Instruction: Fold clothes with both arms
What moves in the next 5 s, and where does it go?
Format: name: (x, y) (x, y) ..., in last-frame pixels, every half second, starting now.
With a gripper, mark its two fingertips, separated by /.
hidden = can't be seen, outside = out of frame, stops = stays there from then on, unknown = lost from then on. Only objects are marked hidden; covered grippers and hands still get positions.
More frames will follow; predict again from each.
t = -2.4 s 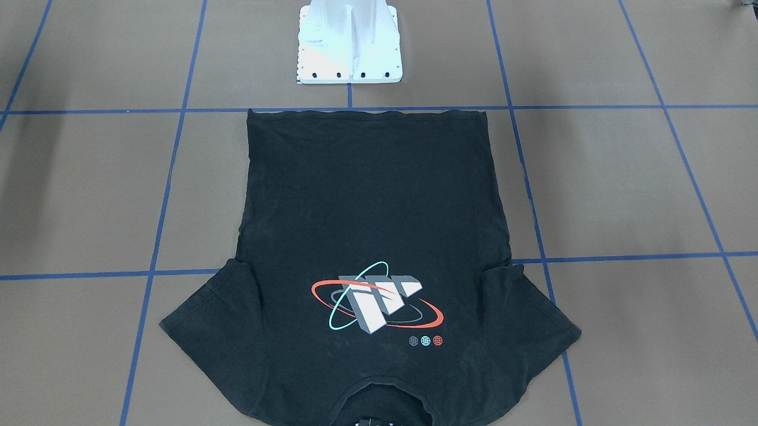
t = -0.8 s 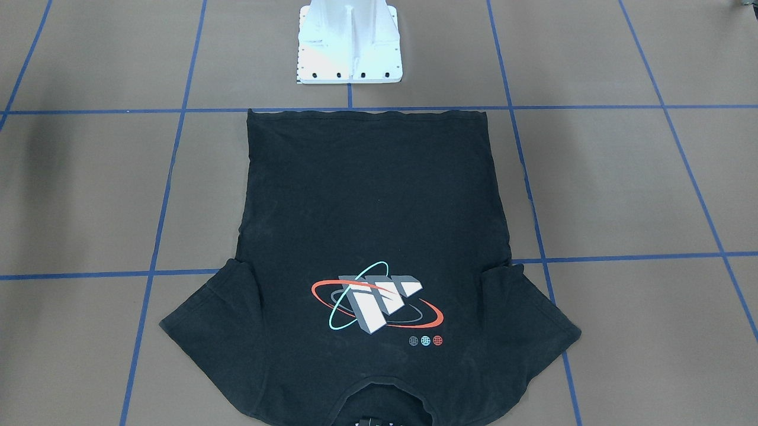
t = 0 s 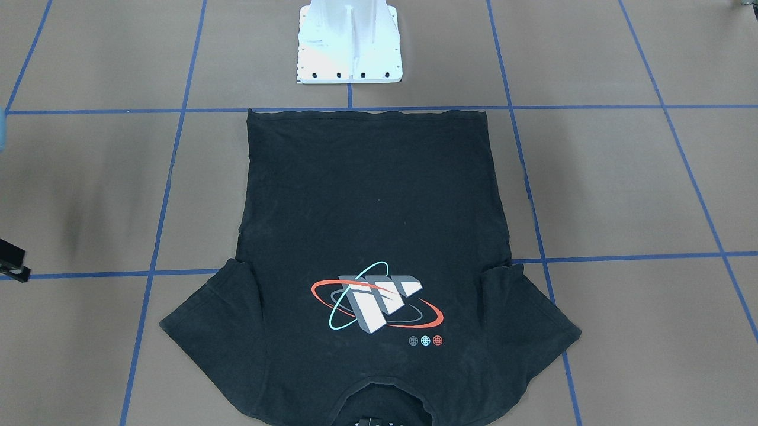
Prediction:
robot's left gripper: outside outside/(715, 223) (756, 245)/(706, 223) (753, 246)/(704, 223) stops
robot's right gripper: (23, 276)/outside (121, 313)/(72, 316) (188, 326)/(147, 327) (200, 326)/(162, 327) (192, 325)/(155, 329) (188, 326)/(154, 330) (181, 328)/(160, 331) (177, 329)/(163, 331) (171, 330)/(170, 330) (187, 333)/(186, 333) (229, 338)/(228, 338)

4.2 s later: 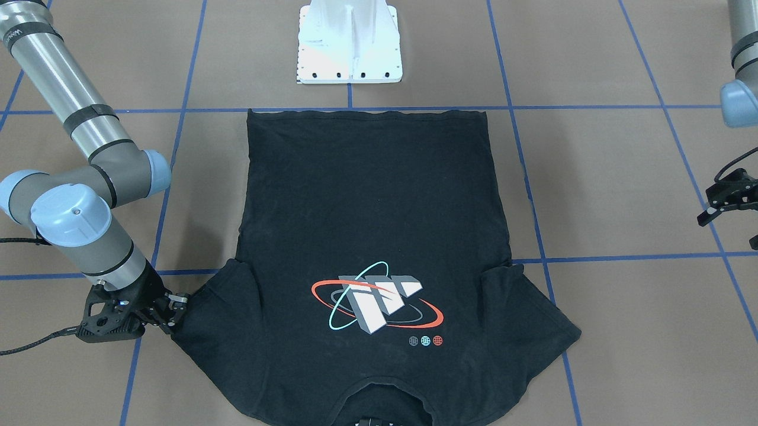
robot's left gripper: (749, 246)/(700, 224) (749, 246)/(700, 224) (749, 246)/(700, 224) (748, 246)/(700, 224) (748, 246)/(700, 224) (741, 250)/(693, 227) (678, 276)/(631, 253) (634, 318)/(588, 306) (613, 330)/(569, 327) (612, 336)/(570, 335) (595, 337)/(561, 336)
robot's right gripper: (172, 330)/(171, 330) (198, 335)/(197, 335) (244, 339)/(244, 339) (282, 329)/(281, 329) (297, 319)/(296, 319) (306, 321)/(276, 321) (279, 321)/(226, 324) (196, 307)/(139, 314) (123, 294)/(63, 304) stops

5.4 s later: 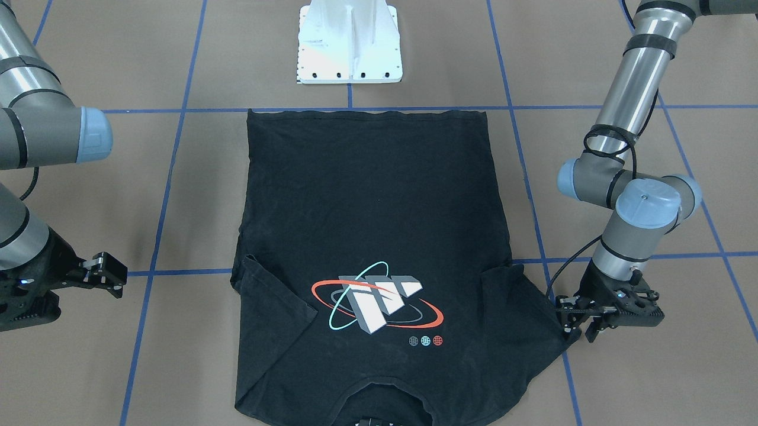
robot's left gripper: (588, 339)/(564, 338) (586, 339)/(568, 338) (585, 338)/(568, 337) (580, 337)/(570, 337) (571, 338)/(570, 338) (544, 346)/(543, 346) (480, 338)/(479, 338) (442, 327)/(441, 327) (442, 332)/(431, 334) (454, 307)/(415, 307) (478, 242)/(440, 235)
robot's right gripper: (118, 293)/(59, 303) (121, 294)/(61, 304) (123, 294)/(64, 304) (124, 293)/(65, 304) (124, 294)/(65, 304) (124, 293)/(65, 304) (125, 293)/(66, 304) (125, 293)/(66, 303) (126, 293)/(67, 303) (134, 288)/(77, 296) (167, 230)/(117, 232)

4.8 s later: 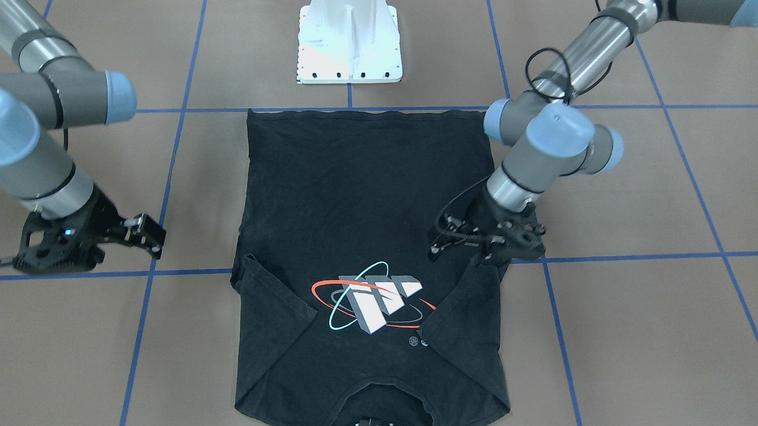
robot's left gripper: (471, 264)/(432, 259) (490, 192)/(454, 183) (485, 140)/(451, 133) (485, 120)/(451, 117) (494, 118)/(461, 116) (489, 121)/(467, 120) (489, 121)/(471, 121) (490, 120)/(474, 120) (486, 118)/(473, 118) (483, 118)/(475, 117) (478, 115)/(477, 115)
robot's right gripper: (157, 255)/(105, 259) (182, 171)/(135, 173) (204, 119)/(161, 120) (214, 103)/(172, 103) stops

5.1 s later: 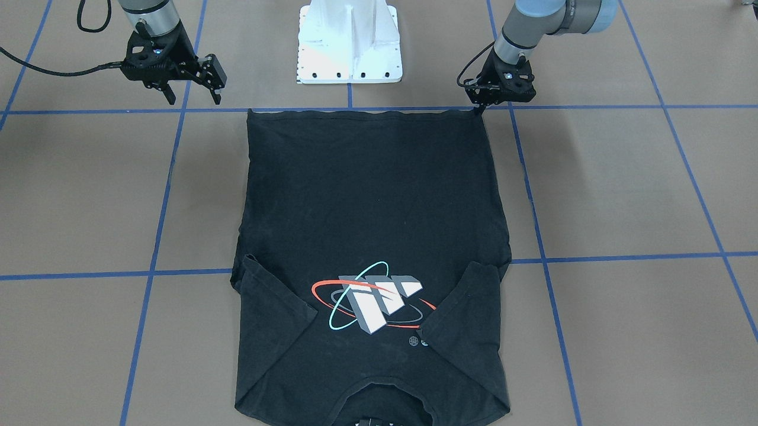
black T-shirt with logo: (372, 271) (372, 271) (372, 271) (372, 271) (372, 271) (372, 271) (372, 271) (372, 271) (370, 267) (365, 249) (351, 206)
robot's left gripper: (477, 114)/(476, 114) (475, 113)/(474, 113) (474, 111)/(473, 111) (473, 110)/(472, 110) (473, 110)/(472, 110) (473, 110)/(472, 110) (474, 110)/(473, 110) (474, 110)/(473, 109) (473, 107)/(471, 107) (468, 79)/(467, 79) (463, 40)/(462, 40)
robot's right gripper: (218, 104)/(176, 104) (225, 103)/(184, 103) (250, 110)/(212, 112) (262, 112)/(230, 114) (267, 122)/(241, 122) (264, 123)/(242, 123) (259, 123)/(247, 123) (258, 122)/(249, 122) (252, 117)/(252, 118) (242, 101)/(241, 101) (228, 39)/(228, 39)

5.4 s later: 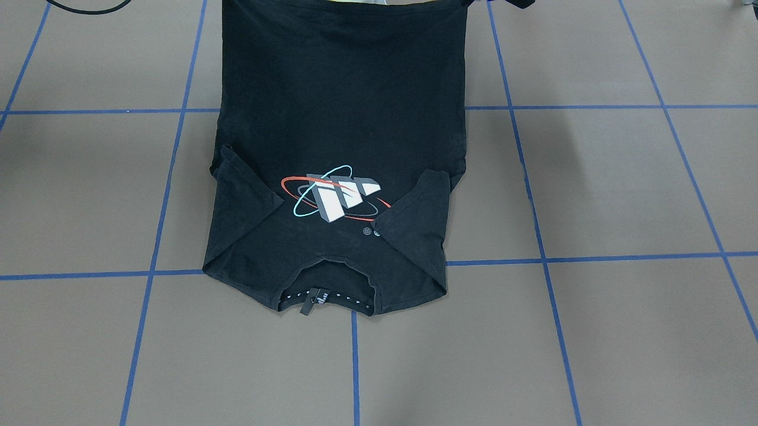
black T-shirt with logo: (336, 159) (334, 179) (332, 199) (331, 212) (333, 217) (334, 223) (334, 227) (334, 231) stops
robot's left gripper: (464, 6)/(463, 5) (448, 56)/(447, 55) (450, 123)/(449, 122) (456, 167)/(455, 167) (456, 216)/(455, 216) (461, 257)/(460, 257) (465, 283)/(463, 283) (458, 290)/(457, 291) (460, 294)/(459, 294) (461, 298)/(460, 298) (483, 307)/(461, 308)
robot's right gripper: outside (214, 43)/(214, 43) (190, 110)/(190, 110) (178, 151)/(178, 151) (176, 181)/(175, 181) (188, 213)/(187, 213) (179, 234)/(178, 234) (179, 248)/(178, 248) (176, 251)/(175, 251) (172, 255)/(171, 254) (172, 266)/(151, 262)

